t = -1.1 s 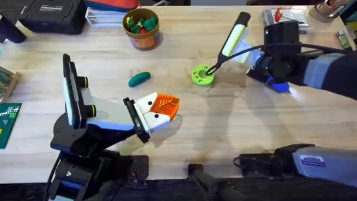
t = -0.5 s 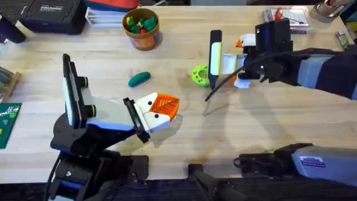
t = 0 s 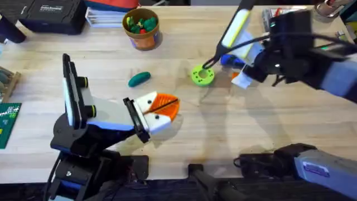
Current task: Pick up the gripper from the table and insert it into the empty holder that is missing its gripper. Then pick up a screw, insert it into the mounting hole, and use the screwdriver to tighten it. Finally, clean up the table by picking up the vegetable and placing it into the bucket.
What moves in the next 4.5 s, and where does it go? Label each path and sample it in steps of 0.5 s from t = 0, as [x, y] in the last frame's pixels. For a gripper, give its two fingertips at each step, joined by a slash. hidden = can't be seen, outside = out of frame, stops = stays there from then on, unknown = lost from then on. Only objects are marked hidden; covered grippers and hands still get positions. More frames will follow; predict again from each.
green toy cucumber: [139, 79] [139, 79] [139, 79] [139, 79] [139, 79] [140, 81] [139, 56] [138, 38] [138, 29] [138, 23]
left gripper: [178, 98]/[180, 100] [168, 82]/[188, 111] [134, 59]/[164, 74] [136, 64]/[154, 78] [136, 70]/[149, 84] [137, 76]/[144, 85] [136, 52]/[142, 59] [134, 33]/[142, 41] [133, 23]/[144, 31] [132, 17]/[146, 26]
right gripper: [237, 54]/[230, 77] [239, 70]/[237, 76] [233, 75]/[233, 77] [235, 81]/[234, 83] [235, 83]/[235, 85] [235, 83]/[235, 85] [235, 82]/[234, 84] [235, 81]/[234, 83] stops

